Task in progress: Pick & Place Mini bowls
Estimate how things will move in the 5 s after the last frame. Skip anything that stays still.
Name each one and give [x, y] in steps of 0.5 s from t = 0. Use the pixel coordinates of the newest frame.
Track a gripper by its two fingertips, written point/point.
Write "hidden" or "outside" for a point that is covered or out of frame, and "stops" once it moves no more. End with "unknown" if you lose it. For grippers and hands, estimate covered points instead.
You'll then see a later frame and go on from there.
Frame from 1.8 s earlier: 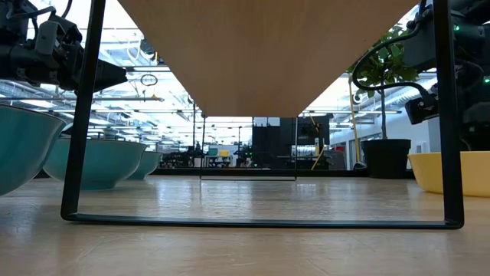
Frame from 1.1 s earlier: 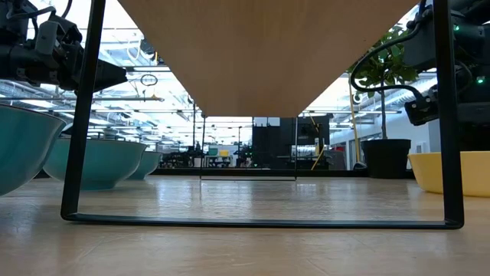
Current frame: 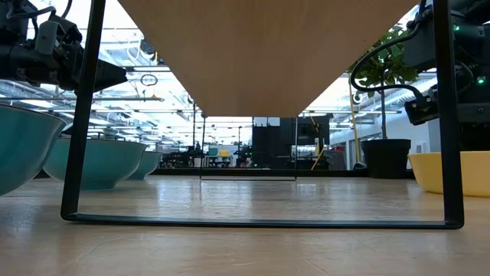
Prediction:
yellow bowl: [469, 173] [468, 173] [467, 173] [462, 167] [437, 144] [408, 122] [386, 100] [370, 72] hidden hidden hidden
robot's right gripper: [451, 178]/[454, 176] [452, 177]/[453, 176] [446, 175]/[446, 175] [433, 167]/[433, 167] [406, 140]/[406, 140] [385, 121]/[385, 121] [363, 103]/[363, 103] [344, 79]/[344, 79] [326, 40]/[326, 40] [320, 8]/[320, 8] [319, 2]/[319, 2]

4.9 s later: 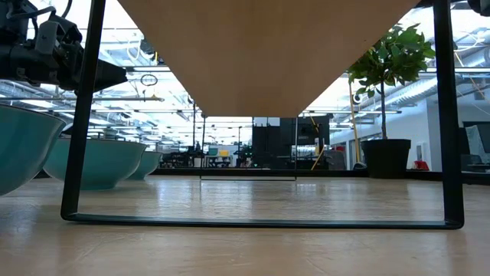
robot's right gripper: [320, 1]/[320, 1] [316, 14]/[316, 14] outside outside outside outside [266, 13]/[266, 13] [241, 44]/[241, 44] [262, 71]/[262, 71] [266, 77]/[267, 78] [261, 73]/[265, 78]

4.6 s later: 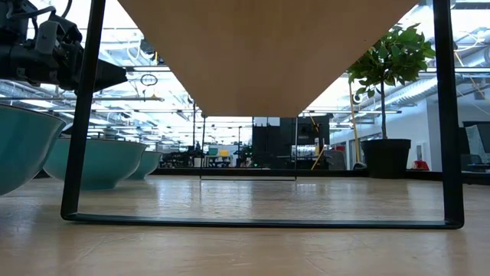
robot's left gripper: [125, 76]/[123, 72] [125, 76]/[123, 72] [125, 76]/[123, 72] [125, 76]/[123, 72] [125, 77]/[123, 72] [125, 77]/[123, 72] [125, 77]/[123, 72] [125, 64]/[123, 59] [125, 67]/[125, 61] [111, 107]/[119, 102] [102, 140]/[118, 138]
robot's right gripper: [266, 77]/[267, 79] [258, 68]/[262, 74] [240, 36]/[242, 43] outside/[284, 4] [357, 10]/[354, 17] [366, 53]/[363, 56] [366, 75]/[362, 79] stops

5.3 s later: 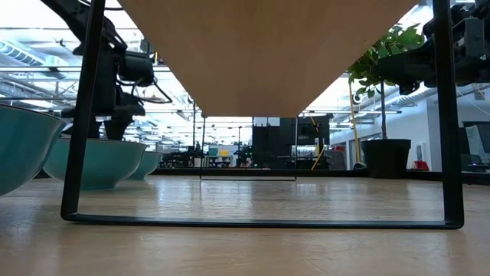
teal bowl: [136, 164] [136, 164] [136, 164] [135, 159] [133, 152] [131, 144] [151, 92] hidden hidden hidden hidden
robot's left gripper: [99, 149]/[115, 149] [110, 161]/[126, 161] [107, 161]/[122, 161] [112, 161]/[117, 160] [117, 159]/[117, 159] [119, 136]/[119, 136] [134, 101]/[134, 101] [176, 19]/[176, 19] outside [236, 28]/[236, 27] [237, 50]/[237, 46]

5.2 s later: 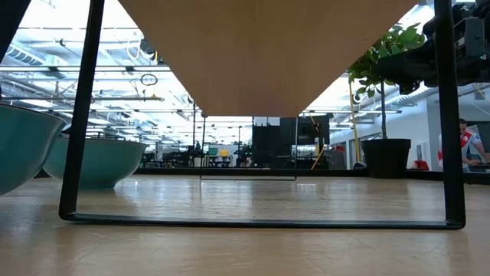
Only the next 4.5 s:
robot's left gripper: [246, 46]/[245, 39] outside [126, 51]/[128, 46] [92, 96]/[96, 93] [86, 126]/[89, 123] [84, 154]/[88, 151] [84, 167]/[88, 164] [91, 166]/[93, 163] [98, 164]/[94, 162] [99, 164]/[91, 163]

